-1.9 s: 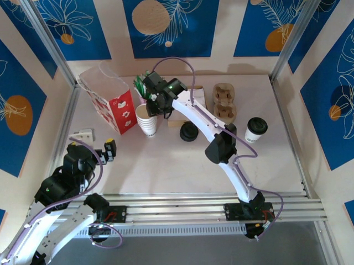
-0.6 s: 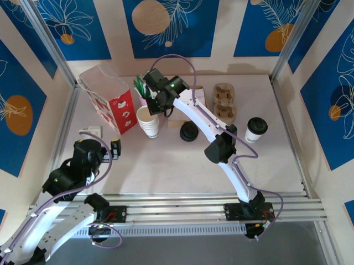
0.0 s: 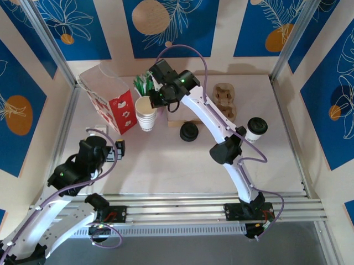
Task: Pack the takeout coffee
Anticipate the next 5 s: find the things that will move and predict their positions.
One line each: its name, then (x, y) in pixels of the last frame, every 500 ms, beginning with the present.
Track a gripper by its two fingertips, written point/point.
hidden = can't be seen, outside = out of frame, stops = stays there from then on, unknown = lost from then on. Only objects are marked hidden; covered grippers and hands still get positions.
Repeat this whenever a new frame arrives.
white paper cup: (146, 110) (148, 116) (151, 120) (151, 120) (150, 120) (149, 121) stops
stack of white paper cups: (146, 115) (149, 123) (151, 126) (151, 127) (150, 126) stops
robot's left gripper: (96, 140)/(119, 141) (98, 140)/(121, 141) (114, 141)/(135, 138) (130, 142)/(142, 133) (134, 140)/(141, 129) (136, 137)/(140, 126) (137, 136)/(140, 125) (138, 137)/(141, 128) (139, 138)/(142, 130) (138, 139)/(143, 129) (132, 132)/(140, 121)
robot's right gripper: (155, 102)/(155, 102) (157, 108)/(157, 108) (160, 114)/(160, 113) (159, 114)/(159, 114) (159, 113)/(159, 113) (158, 114)/(158, 114) stops

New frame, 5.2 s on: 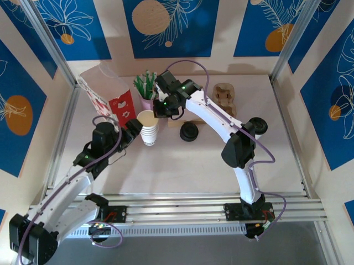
white paper cup: (148, 123) (148, 116) (149, 120) (150, 104) (171, 116) (184, 158) (186, 165) stops
stack of white paper cups: (148, 129) (149, 122) (150, 130) stops
robot's left gripper: (133, 133)/(140, 123) (131, 134)/(142, 123) (128, 135)/(140, 124) (127, 131)/(139, 121) (113, 123)/(131, 115) (98, 131)/(121, 129) (97, 138)/(120, 136) stops
robot's right gripper: (157, 116)/(157, 116) (157, 110)/(157, 110) (158, 113)/(158, 113) (160, 98)/(161, 98) (181, 108)/(182, 108) (199, 160)/(199, 160) (190, 158)/(196, 156) (185, 133)/(201, 131) (184, 132)/(202, 131) (182, 129)/(198, 128) (182, 130)/(197, 129)

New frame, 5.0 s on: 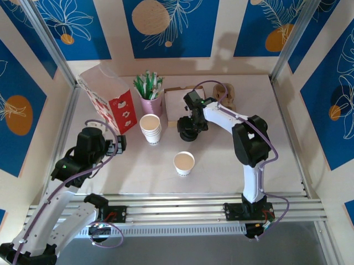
black cup lid: (189, 131) (189, 131) (189, 131) (189, 123) (191, 123) (192, 124) (192, 126) (192, 125) (192, 125) (192, 125) (196, 129)
black cup lid: (189, 132) (189, 132) (189, 132) (189, 124) (190, 124) (191, 124) (190, 128) (191, 126) (190, 126) (185, 134) (180, 140)
robot's left gripper: (98, 137)/(121, 137) (98, 137)/(121, 137) (98, 137)/(121, 137) (98, 137)/(121, 137) (98, 137)/(121, 137) (115, 131)/(135, 128) (157, 117)/(176, 111) (177, 115)/(190, 102) (186, 113)/(196, 97) (186, 119)/(196, 103) (175, 100)/(189, 87)
robot's right gripper: (182, 130)/(197, 129) (182, 131)/(197, 130) (184, 131)/(196, 130) (184, 123)/(197, 122) (185, 122)/(198, 121) (187, 122)/(198, 124) (190, 125)/(200, 127) (191, 124)/(200, 126) (190, 125)/(199, 127) (190, 125)/(199, 127) (192, 128)/(202, 130)

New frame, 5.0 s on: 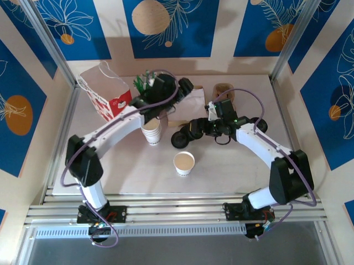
white paper cup: (184, 164) (184, 164) (184, 164) (184, 164) (184, 164) (184, 164) (184, 164) (195, 158) (208, 149) (224, 140) (232, 136)
black cup lid: (196, 129) (190, 145) (188, 158) (185, 160) (184, 161) (184, 162) (184, 161) (195, 154) (209, 146) (225, 136) (233, 131)
robot's left gripper: (175, 99)/(189, 86) (123, 101)/(146, 97) (95, 130)/(120, 130) (91, 139)/(116, 138) (90, 139)/(115, 139) (90, 140)/(115, 139) (90, 139)/(115, 139) (92, 140)/(116, 140) (92, 140)/(117, 140) (94, 140)/(119, 140) (96, 140)/(120, 141)
robot's right gripper: (192, 128)/(202, 130) (186, 146)/(198, 142) (183, 160)/(195, 153) (180, 162)/(192, 154) (180, 162)/(191, 154) (178, 164)/(190, 156) (180, 164)/(191, 156) (180, 163)/(192, 156) (189, 154)/(202, 149) (221, 133)/(235, 133) (228, 126)/(243, 129)

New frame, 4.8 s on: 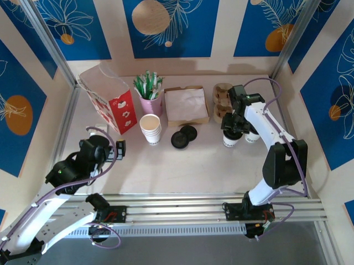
robot's left gripper: (96, 140)/(120, 141) (97, 140)/(121, 141) (97, 140)/(121, 142) (95, 140)/(119, 141) (86, 143)/(111, 143) (89, 143)/(114, 144) (91, 143)/(116, 144) (91, 143)/(116, 144) (92, 143)/(116, 144) stops
robot's right gripper: (227, 129)/(241, 131) (229, 125)/(244, 129) (229, 125)/(245, 130) (232, 112)/(248, 117) (224, 99)/(236, 102) (226, 102)/(237, 104) (227, 106)/(236, 107) (230, 107)/(237, 108) (230, 107)/(234, 108) (230, 106)/(231, 106) (230, 105)/(230, 105)

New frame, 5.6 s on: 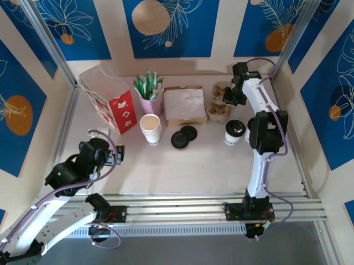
robot's right gripper: (230, 104)/(230, 104) (229, 103)/(231, 104) (231, 105)/(231, 106) (228, 102)/(229, 102) (230, 101)/(230, 101) (230, 102)/(230, 102) (228, 101)/(229, 102) (227, 99)/(228, 101) (225, 99)/(227, 101) (223, 100)/(224, 101) (228, 99)/(229, 100)

